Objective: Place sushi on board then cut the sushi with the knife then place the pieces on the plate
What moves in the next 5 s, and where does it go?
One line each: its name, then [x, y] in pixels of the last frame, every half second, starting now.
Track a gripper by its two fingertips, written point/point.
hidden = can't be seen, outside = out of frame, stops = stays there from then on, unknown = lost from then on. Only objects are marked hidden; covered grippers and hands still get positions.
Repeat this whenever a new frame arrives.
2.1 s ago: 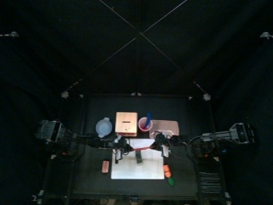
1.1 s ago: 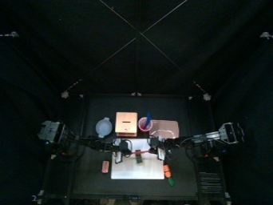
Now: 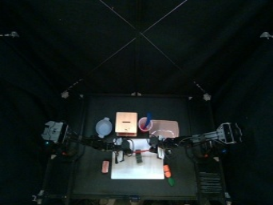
red plastic knife: [141, 151] [141, 151] [141, 150] [141, 149] [142, 150] [142, 153] [142, 154] [142, 154] [142, 156] stops
left gripper: [134, 151]/[134, 153] [134, 151]/[134, 152] [133, 149]/[133, 151] [133, 148]/[133, 149] [133, 149]/[133, 151] [134, 153]/[134, 154] [134, 154]/[134, 156] [134, 155]/[134, 156] [133, 155]/[133, 157] stops
right gripper: [149, 150]/[149, 151] [149, 150]/[149, 152] [149, 149]/[149, 151] [149, 148]/[149, 150] [149, 149]/[149, 150] [150, 151]/[150, 153] [150, 152]/[150, 154] [149, 153]/[149, 155] [149, 155]/[149, 156] stops

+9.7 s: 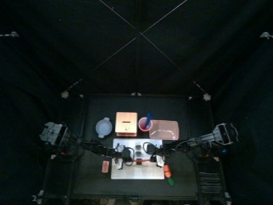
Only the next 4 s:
red plastic knife: [142, 160] [142, 160] [142, 160] [142, 161] [142, 163] [142, 164] [144, 157] [149, 149] [154, 140]
left gripper: [134, 160]/[134, 161] [134, 160]/[134, 161] [133, 160]/[133, 161] [133, 160]/[133, 162] [133, 162]/[133, 163] [133, 163]/[133, 165] [135, 156]/[135, 158] [137, 146]/[136, 154] [135, 143]/[134, 151]
right gripper: [150, 159]/[150, 161] [150, 159]/[150, 161] [149, 160]/[149, 161] [149, 160]/[149, 162] [149, 162]/[149, 164] [150, 163]/[150, 165] [152, 157]/[152, 158] [158, 149]/[158, 150] [163, 140]/[162, 142]

